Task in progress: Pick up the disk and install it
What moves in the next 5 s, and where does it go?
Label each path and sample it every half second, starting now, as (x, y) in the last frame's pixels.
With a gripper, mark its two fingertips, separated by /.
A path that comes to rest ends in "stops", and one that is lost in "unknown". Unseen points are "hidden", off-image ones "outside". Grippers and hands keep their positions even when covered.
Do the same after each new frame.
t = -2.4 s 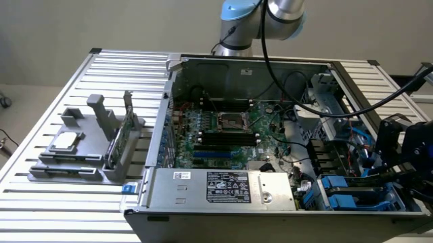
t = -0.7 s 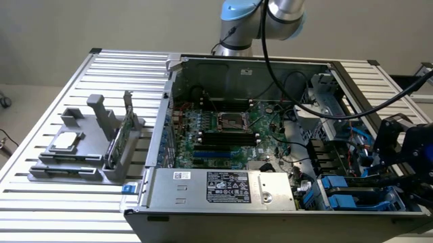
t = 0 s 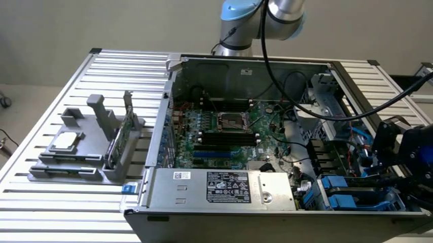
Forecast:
gripper: (380, 186)/(371, 174) (379, 186)/(371, 173) (378, 184)/(370, 171) (378, 184)/(370, 171) (378, 184)/(370, 171) (379, 184)/(370, 171) (376, 179)/(373, 175) (375, 179)/(373, 175) (375, 179)/(373, 175) (373, 179)/(370, 175) (369, 179)/(367, 175)

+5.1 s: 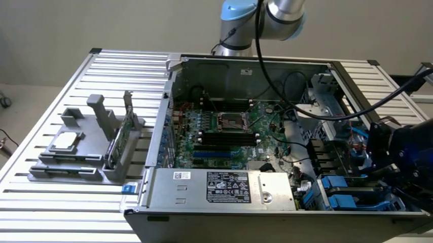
gripper: (369, 179)/(366, 175) (368, 179)/(365, 175) (367, 179)/(365, 175) (368, 177)/(365, 173) (365, 175)/(363, 171) (364, 178)/(361, 174) (367, 182)/(364, 178) (369, 183)/(366, 179) (369, 182)/(367, 178) (365, 177)/(363, 173) (363, 173)/(360, 169)

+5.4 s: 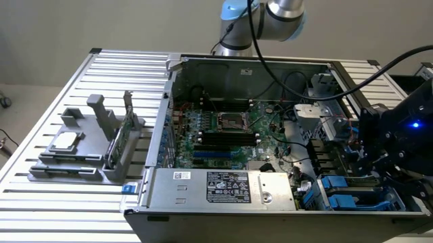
gripper: (363, 174)/(361, 170) (365, 177)/(362, 173) (366, 178)/(364, 174) (365, 179)/(363, 175) (365, 178)/(363, 174) (367, 179)/(365, 175) (368, 180)/(366, 176) (369, 182)/(367, 178) (368, 183)/(366, 179) (365, 184)/(363, 180) (365, 183)/(363, 179)

